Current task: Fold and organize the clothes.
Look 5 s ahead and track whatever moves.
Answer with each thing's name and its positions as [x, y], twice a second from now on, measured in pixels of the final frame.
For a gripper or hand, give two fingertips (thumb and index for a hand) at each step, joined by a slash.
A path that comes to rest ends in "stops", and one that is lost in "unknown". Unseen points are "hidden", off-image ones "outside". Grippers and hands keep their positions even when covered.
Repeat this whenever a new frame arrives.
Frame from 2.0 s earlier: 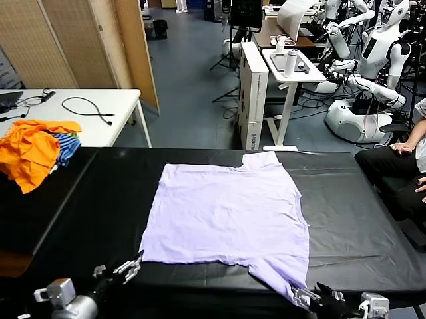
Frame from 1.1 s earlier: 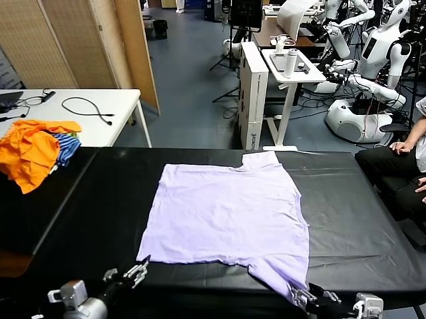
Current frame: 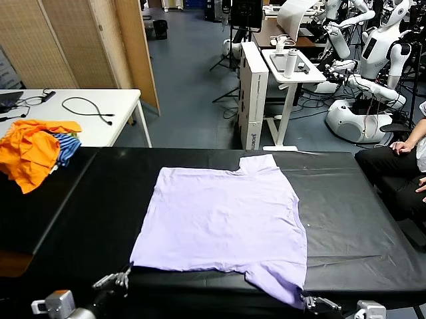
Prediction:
lavender T-shirt: [226, 224] [225, 212] [223, 202] [222, 200] [222, 199] [222, 200] [223, 201] [218, 209] [210, 221] [206, 226] [206, 226]
robot's left gripper: [135, 260]/[138, 260] [134, 223]/[136, 223] [139, 209]/[141, 209] [141, 207]/[144, 207] [132, 218]/[155, 215] [133, 225]/[157, 222] [140, 227]/[151, 226] [134, 234]/[136, 234] [122, 259]/[124, 259] [102, 262]/[130, 258] [115, 210]/[141, 207]
robot's right gripper: [293, 271]/[290, 271] [291, 225]/[288, 225] [282, 201]/[280, 201] [282, 193]/[274, 192] [300, 208]/[275, 209] [299, 226]/[275, 228] [288, 232]/[284, 232] [284, 243]/[281, 244] [281, 259]/[278, 260] [296, 248]/[268, 253] [290, 190]/[266, 192]

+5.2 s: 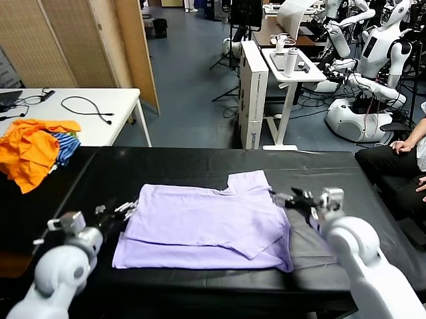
lavender T-shirt: [206, 226] [206, 226] [206, 226] [206, 226] [206, 226] [206, 226] [205, 228] [205, 234] [206, 240] stops
robot's left gripper: [117, 198]/[141, 194] [129, 184]/[151, 182] [134, 183]/[155, 182] [147, 187]/[153, 187] [150, 185]/[152, 185] [145, 177]/[147, 177] [141, 185]/[143, 185] [139, 200]/[141, 200] [135, 215]/[137, 215] [134, 228]/[136, 228] [115, 222]/[141, 221]
robot's right gripper: [288, 179]/[265, 180] [283, 178]/[261, 179] [277, 179]/[257, 180] [269, 183]/[263, 183] [266, 182]/[264, 182] [269, 178]/[267, 178] [274, 180]/[272, 180] [284, 205]/[281, 205] [285, 234]/[283, 235] [282, 243]/[278, 244] [299, 220]/[273, 221]

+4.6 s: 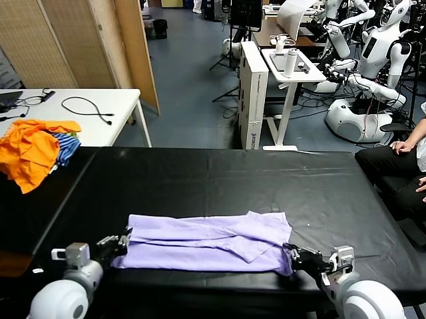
lavender T-shirt: [205, 243] [205, 243] [205, 243] [205, 243] [205, 243] [205, 241] [204, 239] [204, 239] [204, 239] [189, 237] [170, 235]
robot's left gripper: [130, 228]/[136, 228] [116, 219]/[142, 218] [120, 220]/[144, 218] [129, 216]/[149, 213] [136, 218]/[146, 216] [139, 214]/[141, 213] [138, 209]/[141, 209] [115, 216]/[139, 214] [118, 231]/[142, 228] [130, 236]/[140, 235] [128, 231]/[132, 231]
robot's right gripper: [285, 241]/[275, 242] [298, 215]/[273, 216] [293, 212]/[269, 210] [291, 212]/[268, 211] [288, 212]/[269, 211] [282, 213]/[280, 213] [283, 212]/[279, 212] [300, 213]/[276, 210] stops

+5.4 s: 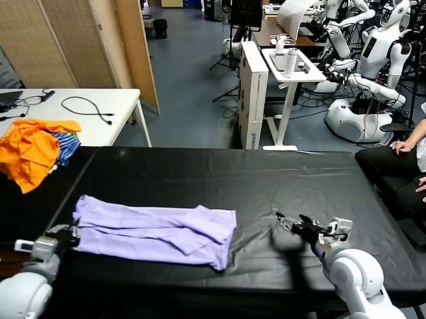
lavender T-shirt: [154, 233] [167, 233] [180, 233] [185, 233] [187, 234] [190, 235] [192, 235] [193, 235] [193, 235] [196, 236] [198, 237]
robot's left gripper: [81, 217]/[85, 218] [117, 218]/[121, 217] [169, 216]/[172, 216] [192, 221]/[195, 221] [199, 222]/[202, 222] [209, 224]/[212, 224] [205, 224]/[221, 223] [169, 207]/[193, 206] [161, 211]/[185, 210] [159, 213]/[184, 212] [155, 209]/[180, 209]
robot's right gripper: [297, 214]/[274, 211] [301, 219]/[276, 215] [300, 222]/[276, 219] [300, 222]/[276, 219] [299, 223]/[275, 219] [297, 222]/[272, 220] [279, 220]/[255, 222] [240, 223]/[216, 233] [227, 223]/[204, 232] [219, 229]/[216, 230] [230, 229]/[218, 232]

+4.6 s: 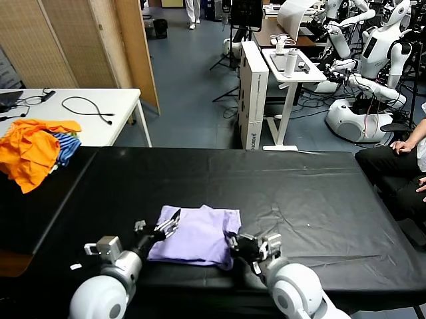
lavender T-shirt: [196, 236] [198, 237] [198, 237] [198, 237] [198, 237] [192, 235] [142, 222] [96, 208] [110, 216] [144, 231] [144, 232]
walking person's right hand (as seen in image): outside outside outside outside outside outside [182, 2]/[183, 5] [182, 3]/[183, 6] [186, 3]/[187, 6] [192, 4]/[193, 7] [197, 11]/[198, 14]
robot's left gripper: [159, 213]/[183, 212] [155, 209]/[179, 208] [149, 217]/[170, 213] [153, 226]/[172, 221] [158, 229]/[178, 224] [167, 225]/[170, 224] [125, 206]/[129, 206] [52, 176]/[57, 177] [153, 219]/[157, 219] [168, 213]/[191, 218] [131, 193]/[160, 199]
robot's right gripper: [223, 232]/[220, 233] [236, 225]/[218, 229] [258, 211]/[234, 215] [262, 209]/[237, 213] [261, 209]/[237, 213] [261, 210]/[237, 213] [261, 210]/[236, 213] [256, 215]/[231, 218] [256, 217]/[231, 221] [234, 228]/[212, 230] [198, 241]/[176, 243]

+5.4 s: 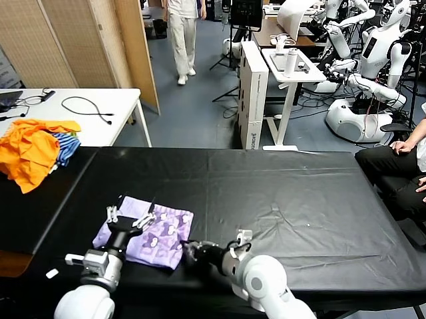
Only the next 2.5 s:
lavender T-shirt: [144, 232] [171, 227] [198, 221] [214, 218] stops
seated person's left hand (as seen in image): [391, 145]/[397, 154] [391, 145]/[397, 154] [391, 145]/[397, 154] [391, 145]/[397, 154] [390, 145]/[397, 154] [383, 128]/[385, 132]
walking person's left hand (as seen in image): [166, 19]/[165, 22] [167, 31]/[166, 34] [168, 43]/[167, 47] [166, 53]/[165, 57] [160, 60]/[158, 64] [146, 59]/[145, 63]
walking person's right hand (as seen in image): [202, 17]/[203, 20] [210, 28]/[212, 31] [219, 39]/[221, 42] [217, 50]/[219, 54] [198, 63]/[200, 67] [192, 68]/[195, 72]
robot's left gripper: [127, 195]/[157, 200] [127, 196]/[157, 201] [126, 198]/[156, 202] [125, 204]/[154, 206] [121, 224]/[151, 225] [115, 247]/[145, 248]
robot's right gripper: [184, 243]/[173, 244] [207, 228]/[205, 228] [252, 208]/[249, 209] [281, 205]/[256, 208] [306, 204]/[278, 207] [312, 232]/[282, 235]

